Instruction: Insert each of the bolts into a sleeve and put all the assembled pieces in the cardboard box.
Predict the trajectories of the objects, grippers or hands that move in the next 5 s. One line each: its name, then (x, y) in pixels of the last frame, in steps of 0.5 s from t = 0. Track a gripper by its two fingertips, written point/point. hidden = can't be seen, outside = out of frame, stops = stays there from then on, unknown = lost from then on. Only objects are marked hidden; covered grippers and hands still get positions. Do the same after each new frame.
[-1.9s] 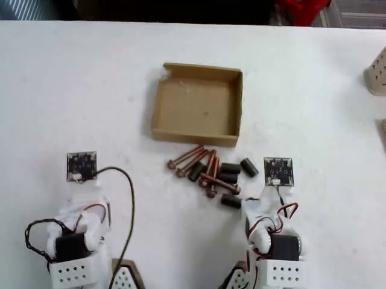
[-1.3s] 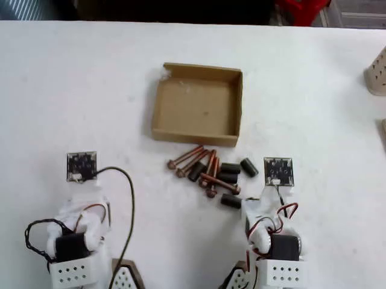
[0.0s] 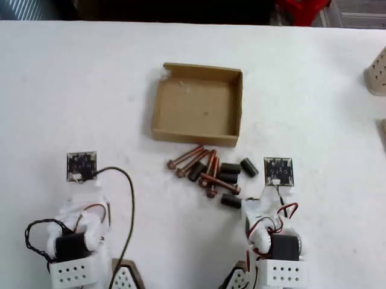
left gripper: (98, 212)/(103, 212) (98, 212)/(103, 212) (98, 212)/(103, 212) (98, 212)/(103, 212) (98, 212)/(103, 212) (95, 203)/(100, 203) (85, 164)/(90, 162) (94, 140)/(100, 140) (132, 138)/(137, 139) (137, 145)/(142, 146) (137, 145)/(142, 146)
right gripper: (251, 199)/(256, 199) (245, 194)/(252, 194) (240, 186)/(247, 185) (236, 180)/(242, 178) (233, 178)/(239, 176) (228, 171)/(238, 168) (224, 167)/(244, 161) (227, 168)/(249, 158) (240, 170)/(260, 159) (239, 172)/(258, 159) (238, 173)/(256, 161)

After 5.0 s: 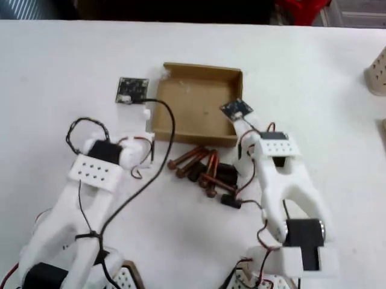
copper bolt: (185, 157) (185, 157) (185, 157) hidden hidden hidden (185, 157) (185, 157) hidden hidden (180, 144)
left gripper: (137, 145)/(142, 146) (137, 145)/(142, 146) (151, 154)/(157, 155) (174, 168)/(186, 175) (184, 171)/(199, 182) (180, 165)/(195, 175) (176, 158)/(190, 168) (171, 156)/(185, 162) (176, 158)/(192, 156) (182, 153)/(194, 147) (182, 145)/(188, 140)
right gripper: (238, 173)/(256, 161) (239, 176)/(258, 163) (242, 176)/(256, 164) stops

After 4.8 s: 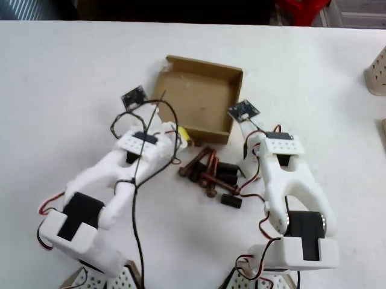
copper bolt: (182, 143) (178, 145) (175, 147) (169, 150) (148, 156) (124, 160) stops
left gripper: (184, 145)/(190, 140) (179, 144)/(185, 139) (174, 143)/(181, 137) (166, 144)/(173, 138) (142, 151)/(150, 147) (116, 154)/(126, 151) (117, 156)/(136, 153) (119, 162)/(136, 159) (120, 159)/(132, 157) (119, 154)/(131, 152) (119, 151)/(131, 148)

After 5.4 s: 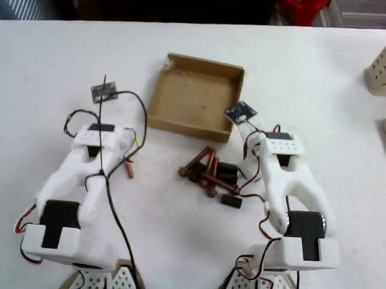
copper bolt: (125, 160) (127, 159) (124, 158) (120, 158) (118, 157) (118, 157) (117, 157) (117, 157) (117, 157) (117, 155) (119, 143)
black sleeve: hidden hidden hidden hidden hidden (191, 96) (185, 98) (179, 113) (173, 143) (167, 168) (166, 170)
left gripper: (121, 152)/(134, 149) (122, 151)/(130, 149) (118, 150)/(126, 148) (114, 150)/(123, 147) (111, 149)/(119, 147) (111, 149)/(119, 147) (111, 149)/(119, 147) (111, 149)/(120, 146) (111, 149)/(120, 146) (112, 146)/(120, 144) (114, 133)/(122, 132)
right gripper: (245, 177)/(255, 167) (245, 177)/(255, 167) (237, 161)/(247, 154) (229, 146)/(240, 140) (217, 127)/(228, 123) (189, 100)/(202, 95) (178, 97)/(191, 92) (172, 112)/(184, 107) (166, 143)/(178, 137) (161, 169)/(172, 161) (159, 171)/(171, 163)

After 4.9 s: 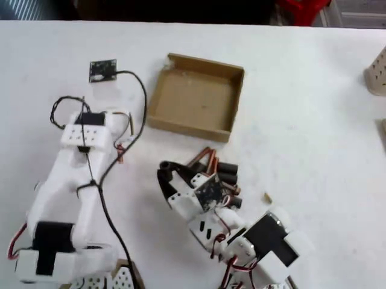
copper bolt: (119, 147) (118, 127) (117, 107) (150, 131) (156, 135) (157, 138) (156, 138) (157, 143) (161, 151) (163, 156) (163, 159)
left gripper: (114, 136)/(122, 135) (113, 120)/(122, 118) (112, 103)/(122, 101) (145, 127)/(156, 126) (151, 130)/(163, 130) (152, 134)/(164, 133) (151, 136)/(163, 134) (151, 140)/(163, 139) (155, 149)/(168, 150) (155, 154)/(179, 158) (156, 156)/(184, 162)

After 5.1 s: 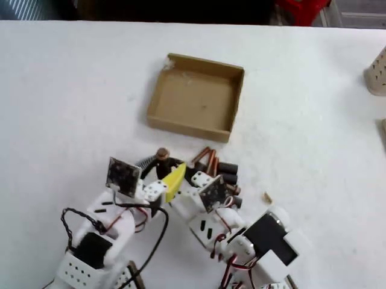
copper bolt: (163, 159) (166, 162) (168, 161) (175, 156) (189, 144) (211, 128) (218, 120) (220, 111) (220, 114) (221, 116) (221, 118)
black sleeve: (163, 167) (166, 167) (168, 166) (175, 161) (188, 149) (210, 132) (217, 125) (219, 115) stops
left gripper: (156, 156)/(185, 163) (145, 158)/(173, 163) (134, 140)/(162, 142) (119, 147)/(131, 146) (105, 159)/(111, 157) (111, 180)/(117, 179) (113, 190)/(119, 191) stops
right gripper: (157, 167)/(169, 159) (159, 166)/(172, 158) (161, 165)/(174, 158) (169, 159)/(181, 153) (182, 146)/(195, 141) (203, 127)/(218, 124) (210, 119)/(225, 116) (212, 109)/(227, 107) (212, 111)/(226, 108) (212, 113)/(225, 110) (212, 114)/(224, 111)

